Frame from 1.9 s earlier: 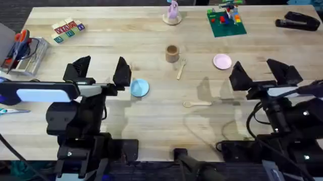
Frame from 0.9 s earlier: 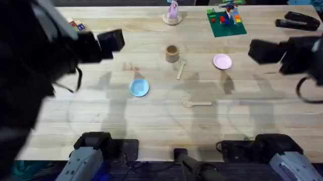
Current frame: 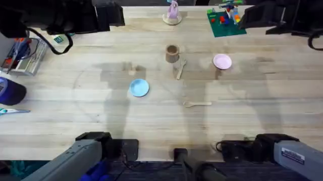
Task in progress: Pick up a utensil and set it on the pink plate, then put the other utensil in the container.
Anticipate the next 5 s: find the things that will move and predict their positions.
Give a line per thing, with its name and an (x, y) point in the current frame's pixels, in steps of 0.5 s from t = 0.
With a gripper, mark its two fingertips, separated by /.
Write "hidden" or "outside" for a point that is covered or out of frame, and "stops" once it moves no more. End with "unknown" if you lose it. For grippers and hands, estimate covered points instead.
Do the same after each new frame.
wooden fork: (181, 69) (181, 69) (181, 69) (181, 69) (181, 69) (181, 69) (181, 69) (181, 69) (181, 69) (183, 69) (195, 63)
robot's right gripper: (241, 25)/(267, 30) (215, 26)/(240, 27) (183, 40)/(208, 43) (176, 45)/(201, 49) (179, 50)/(204, 53) (170, 61)/(192, 62) (172, 61)/(194, 63) (171, 63)/(192, 65) (175, 66)/(190, 68) (183, 66)/(185, 67) (187, 68)/(187, 68)

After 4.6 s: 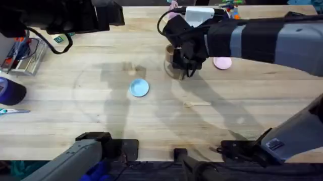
wooden fork: (183, 69) (198, 61) (212, 54) (227, 46) (230, 48) (224, 57) (222, 60) (219, 62) (216, 64) stops
robot's right gripper: (184, 66)/(184, 66) (190, 68)/(190, 68) (208, 47)/(209, 47) (225, 40)/(225, 40) (227, 42)/(227, 42) (222, 54)/(222, 54) (221, 58)/(221, 58) (212, 63)/(230, 52) (213, 63)/(230, 51) (215, 54)/(235, 41) (215, 69)/(232, 51)

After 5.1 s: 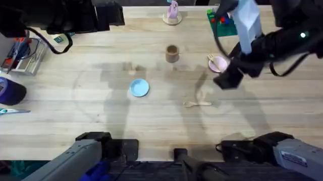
robot's right gripper: (214, 77)/(228, 56) (215, 90)/(220, 63) (213, 102)/(214, 76) (205, 113)/(201, 89) (200, 120)/(194, 99) (198, 122)/(193, 101) (198, 122)/(194, 100) (197, 122)/(192, 100) (197, 122)/(192, 100) (196, 116)/(192, 102) (194, 110)/(194, 109)

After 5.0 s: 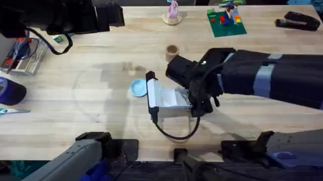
wooden spoon: hidden hidden hidden (214, 75) (211, 54) (207, 35) (206, 23) (209, 13) (210, 16) (197, 22) (186, 27)
robot's left gripper: (83, 26)/(114, 22) (83, 26)/(114, 22) (83, 27)/(115, 23) (82, 23)/(113, 20) (99, 11)/(124, 24) (115, 15)/(127, 31) (123, 20)/(131, 37) (124, 20)/(131, 38) (126, 18)/(133, 36) (132, 25)/(138, 40) (133, 24)/(138, 40)
robot's right gripper: (194, 110)/(194, 109) (194, 109)/(194, 109) (202, 105)/(202, 105) (211, 75)/(211, 75) (210, 58)/(210, 58) (201, 28)/(201, 28) (195, 21)/(195, 21) (209, 11)/(209, 10) (211, 11)/(211, 11) (199, 20)/(199, 20) (188, 26)/(188, 26)

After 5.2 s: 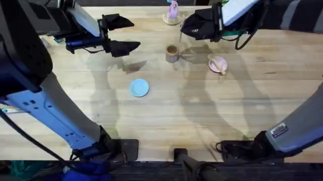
wooden spoon: (182, 29) (175, 31) (169, 33) (164, 39) (164, 44) (163, 43) (162, 42) (167, 33) (170, 33) (172, 36) (173, 41)
robot's right gripper: (183, 27)/(183, 27) (177, 28)/(177, 28) (174, 29)/(174, 29) (164, 36)/(164, 35) (164, 44)/(163, 44) (164, 45)/(164, 45) (163, 42)/(163, 42) (167, 32)/(167, 32) (172, 25)/(172, 25) (173, 31)/(173, 31) (173, 38)/(173, 38)

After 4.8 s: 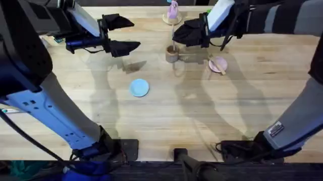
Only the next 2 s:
wooden spoon: (174, 38) (172, 45) (172, 47) (171, 49) (169, 51)
robot's right gripper: (174, 36)/(174, 36) (172, 45)/(172, 44) (173, 48)/(172, 43) (173, 55)/(172, 36) (175, 57)/(174, 39)

